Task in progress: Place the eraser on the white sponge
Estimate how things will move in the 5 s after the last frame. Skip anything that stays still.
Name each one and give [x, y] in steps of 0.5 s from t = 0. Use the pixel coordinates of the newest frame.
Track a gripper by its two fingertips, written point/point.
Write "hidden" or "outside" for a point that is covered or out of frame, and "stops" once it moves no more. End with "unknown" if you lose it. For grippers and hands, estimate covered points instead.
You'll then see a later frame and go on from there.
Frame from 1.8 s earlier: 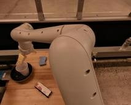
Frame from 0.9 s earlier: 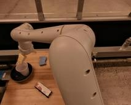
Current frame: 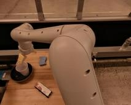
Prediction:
robot's right gripper: [22, 64]/[34, 54] [22, 67]/[34, 56] [23, 74]/[35, 63] [24, 80]/[36, 68] [31, 83]/[43, 71] [33, 84]/[46, 73] [28, 86]/[40, 75] [29, 94]/[41, 82] [33, 95]/[45, 84] [36, 94]/[47, 83] [39, 92]/[45, 86]

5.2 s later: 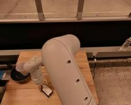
black eraser with white label: [45, 88] [43, 88] [44, 78] [44, 68] [44, 62] [45, 62] [47, 61] [47, 60] [44, 60] [44, 61] [43, 61]
robot's right gripper: [40, 90]/[43, 88] [41, 87]/[42, 87] [42, 76]/[43, 75] [44, 66]/[45, 65] [43, 59]/[44, 59] [43, 60]/[44, 59] [46, 60]/[47, 60] [46, 58]/[47, 58] [44, 59]/[44, 59] [43, 60]/[43, 60] [42, 61]/[43, 60]

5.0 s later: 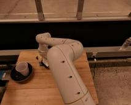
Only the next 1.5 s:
black eraser with white label: [43, 61] [45, 61] [46, 61] [47, 61]
robot's right gripper: [42, 61]/[43, 60] [40, 62]/[47, 58] [39, 63]/[47, 56] [38, 62]/[47, 55]

